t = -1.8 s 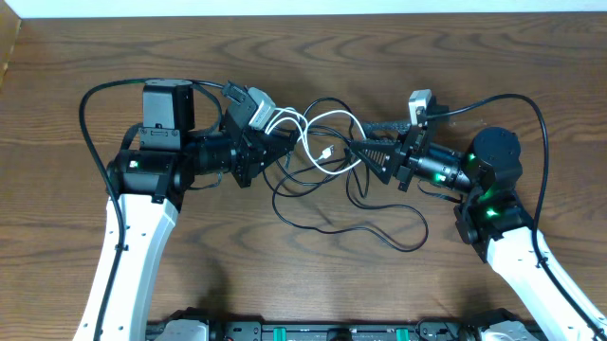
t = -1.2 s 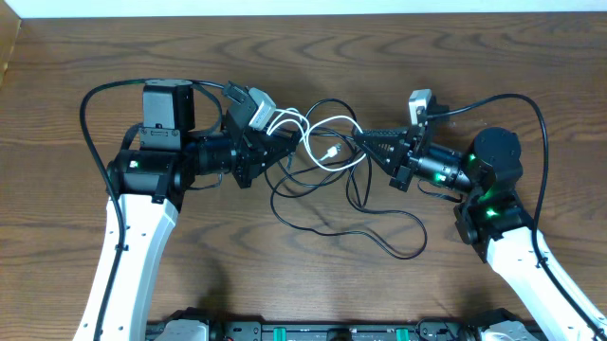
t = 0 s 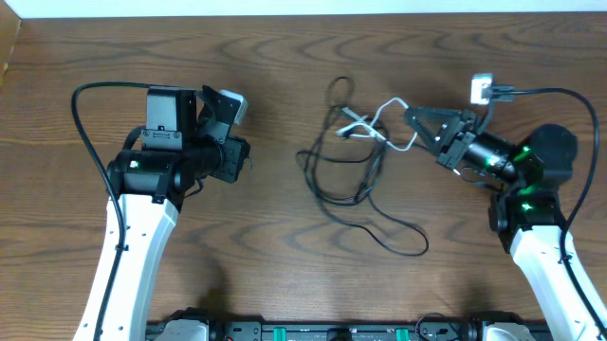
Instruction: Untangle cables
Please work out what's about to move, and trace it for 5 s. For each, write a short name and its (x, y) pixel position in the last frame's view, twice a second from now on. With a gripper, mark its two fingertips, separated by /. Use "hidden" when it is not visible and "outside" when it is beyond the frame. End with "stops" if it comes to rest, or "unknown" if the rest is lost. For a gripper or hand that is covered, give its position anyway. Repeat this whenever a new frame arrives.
white cable: (377, 127) (394, 119) (395, 117) (392, 117) (388, 121) (387, 124) (382, 127) (383, 127) (389, 126) (374, 130) (359, 134)
black cable: (351, 170) (391, 186) (391, 189) (391, 189) (389, 192) (388, 194) (385, 197) (386, 199) (391, 200) (387, 201) (384, 203)
robot's left gripper: (232, 143)/(248, 149) (245, 135)/(279, 151) (278, 129)/(309, 160) (326, 124)/(349, 160) (356, 118)/(375, 153) (365, 134)/(366, 135) (337, 119)/(338, 121) (317, 105)/(320, 108) (324, 93)/(351, 126) (359, 95)/(386, 143) (327, 66)/(366, 102)
robot's right gripper: (408, 112)/(408, 112) (418, 102)/(418, 102) (421, 95)/(421, 95) (417, 96)/(417, 96) (406, 101)/(406, 101) (405, 102)/(405, 102) (422, 98)/(422, 98) (423, 100)/(423, 100) (418, 104)/(418, 104) (400, 115)/(400, 115) (386, 127)/(386, 127)

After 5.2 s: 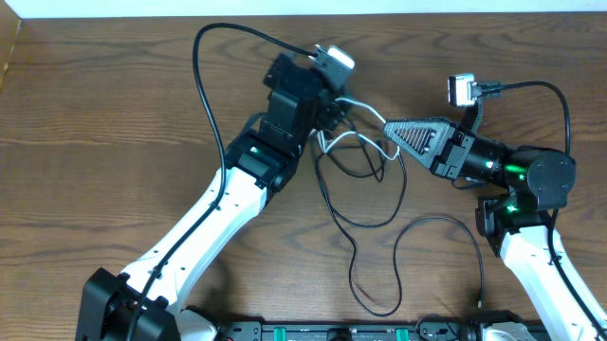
white cable: (353, 135) (351, 139) (377, 131) (413, 119) (415, 122) (418, 120) (423, 115) (441, 110) (455, 107) (448, 106) (426, 121)
robot's left gripper: (291, 53)/(336, 81) (264, 62)/(309, 85) (269, 95)/(309, 124) (282, 100)/(321, 130) (316, 130)/(346, 166) (328, 133)/(356, 168) stops
robot's right gripper: (386, 128)/(386, 128) (386, 125)/(386, 125) (441, 88)/(441, 88) (483, 77)/(483, 77) (482, 77)/(482, 77) (476, 82)/(476, 82) (473, 85)/(473, 85) (499, 82)/(499, 82) (574, 52)/(574, 52) (547, 50)/(547, 50) (476, 88)/(476, 88)

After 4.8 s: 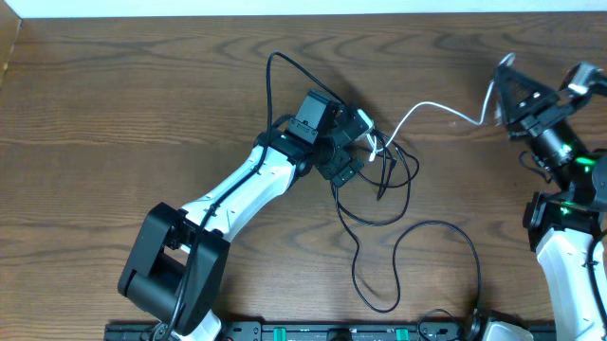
white cable: (432, 115) (417, 130) (410, 135) (399, 142) (391, 147) (387, 149) (382, 151) (375, 169) (373, 176) (373, 192) (376, 209)
black cable: (392, 208) (392, 208) (392, 208) (392, 208) (392, 208) (392, 208) (392, 208) (395, 219) stops
robot's left gripper: (332, 132)/(359, 166) (334, 129)/(361, 162) (328, 127)/(359, 157) (315, 97)/(355, 127) (312, 102)/(351, 129) (297, 66)/(340, 87) (313, 89)/(350, 111) (315, 136)/(349, 158) (312, 149)/(345, 169) (313, 158)/(344, 176) (325, 150)/(357, 170)
robot's right gripper: (493, 73)/(493, 73) (465, 102)/(465, 102) (455, 116)/(455, 116) (443, 134)/(443, 134) (405, 158)/(405, 158) (396, 158)/(396, 158) (393, 160)/(393, 160) stops

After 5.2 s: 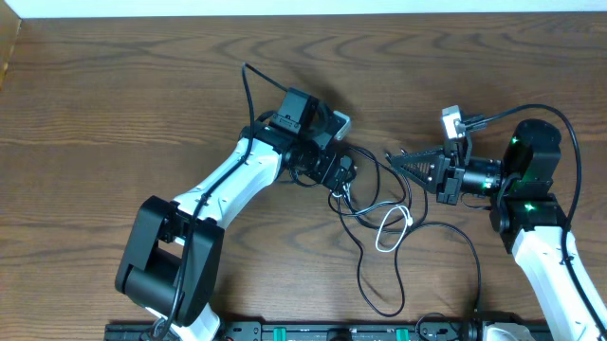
white cable: (377, 213) (379, 215) (376, 214) (373, 213) (370, 213) (367, 212) (367, 209) (363, 204) stops
black cable: (394, 219) (394, 219) (392, 218) (390, 218) (385, 217) (380, 215) (378, 212) (374, 210) stops
robot's left gripper: (322, 157)/(354, 176) (327, 168)/(359, 189) (325, 159)/(361, 179) (326, 169)/(347, 179) (334, 172)/(339, 175) (337, 169)/(339, 170) (341, 159)/(342, 160) (346, 140)/(347, 141) (313, 119)/(329, 126) (227, 120)/(259, 123) (192, 131)/(231, 128)
robot's right gripper: (393, 162)/(393, 162) (393, 162)/(393, 162) (393, 162)/(393, 162) (393, 162)/(393, 162) (393, 161)/(393, 161) (393, 161)/(393, 161) (393, 162)/(393, 162) (393, 162)/(393, 162) (393, 164)/(393, 163) (375, 167)/(389, 168) (340, 154)/(356, 160)

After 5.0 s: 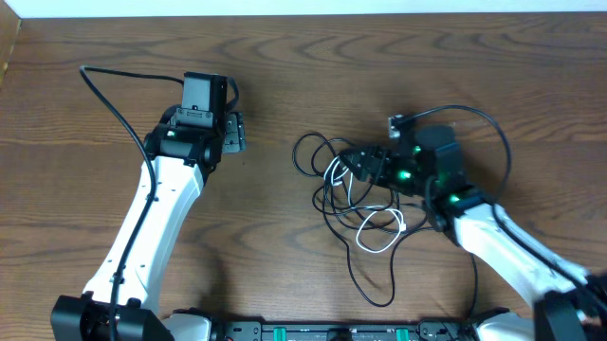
white cable: (361, 202) (361, 204) (358, 196) (355, 192) (353, 189) (355, 191) (355, 189) (353, 184) (353, 185) (356, 192) (355, 192)
robot's left gripper: (192, 131)/(231, 128) (192, 133)/(231, 130) (192, 133)/(231, 130) (196, 133)/(235, 131) (220, 136)/(257, 134) (223, 142)/(260, 141) (238, 153)/(273, 151) (258, 156)/(291, 155) (289, 156)/(322, 164) (301, 152)/(333, 162) (302, 152)/(334, 163)
robot's right gripper: (340, 154)/(356, 160) (330, 159)/(338, 164) (325, 144)/(325, 144) (327, 112)/(327, 112) (324, 118)/(325, 125) (334, 115)/(340, 126) (336, 108)/(341, 116) (339, 101)/(340, 109) (340, 99)/(340, 106) (340, 98)/(340, 105) (338, 111)/(341, 124)

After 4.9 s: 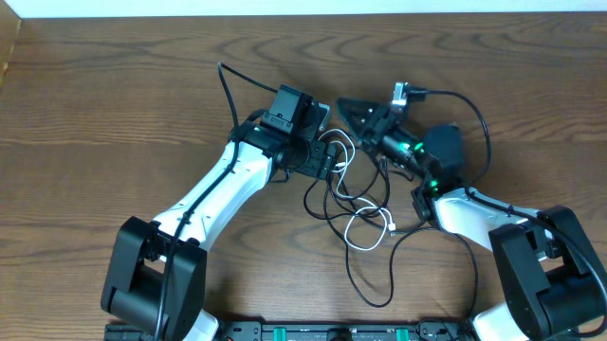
white cable: (356, 192) (354, 192) (354, 192) (354, 192) (354, 192) (354, 192) (354, 192) (351, 186) (347, 177) (343, 167) (345, 158)
robot's left gripper: (303, 153)/(334, 163) (271, 149)/(305, 159) (249, 145)/(284, 151) (249, 145)/(283, 151) (242, 144)/(277, 149) (209, 146)/(244, 145) (209, 146)/(244, 144) (209, 144)/(244, 142) (209, 144)/(244, 142) (209, 147)/(245, 145) (234, 151)/(269, 148)
robot's right gripper: (339, 104)/(340, 115) (337, 124)/(344, 144) (326, 129)/(339, 156) (330, 127)/(345, 154) (326, 128)/(342, 155) (325, 123)/(340, 149) (319, 127)/(334, 154) (317, 129)/(327, 148) (318, 125)/(321, 130) (325, 93)/(324, 95) (339, 77)/(337, 79)

